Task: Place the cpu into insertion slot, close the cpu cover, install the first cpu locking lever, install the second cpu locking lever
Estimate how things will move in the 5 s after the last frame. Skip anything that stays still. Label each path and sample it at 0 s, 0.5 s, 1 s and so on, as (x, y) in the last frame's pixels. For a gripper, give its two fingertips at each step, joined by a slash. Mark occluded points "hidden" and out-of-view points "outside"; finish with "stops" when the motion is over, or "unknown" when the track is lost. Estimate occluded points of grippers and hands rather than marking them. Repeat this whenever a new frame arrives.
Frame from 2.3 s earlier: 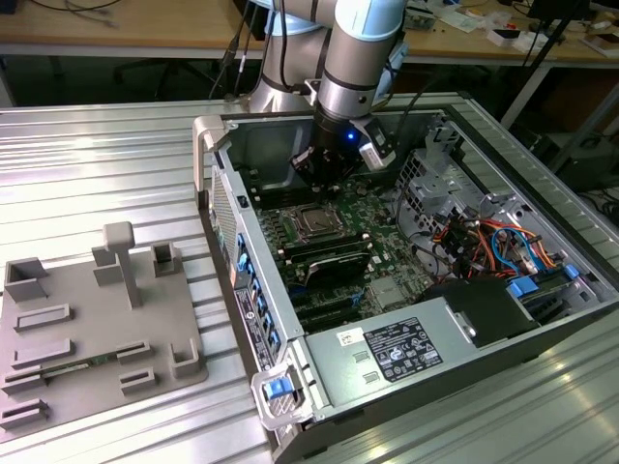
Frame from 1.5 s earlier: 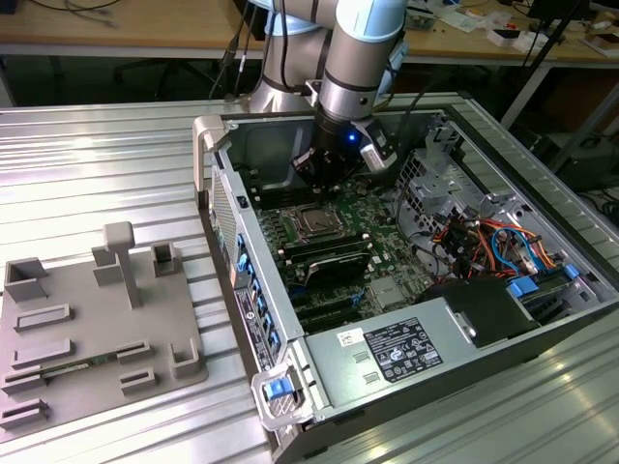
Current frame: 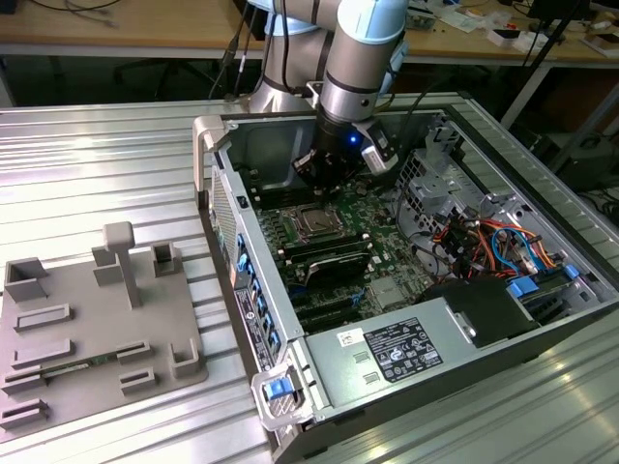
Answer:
gripper: (324, 197)/(323, 197) (324, 197)/(323, 198) (324, 195)/(324, 195) (325, 192)/(325, 192) (322, 191)/(321, 191) (320, 190)/(320, 190) (318, 189)/(318, 189) (318, 187)/(317, 187) stops

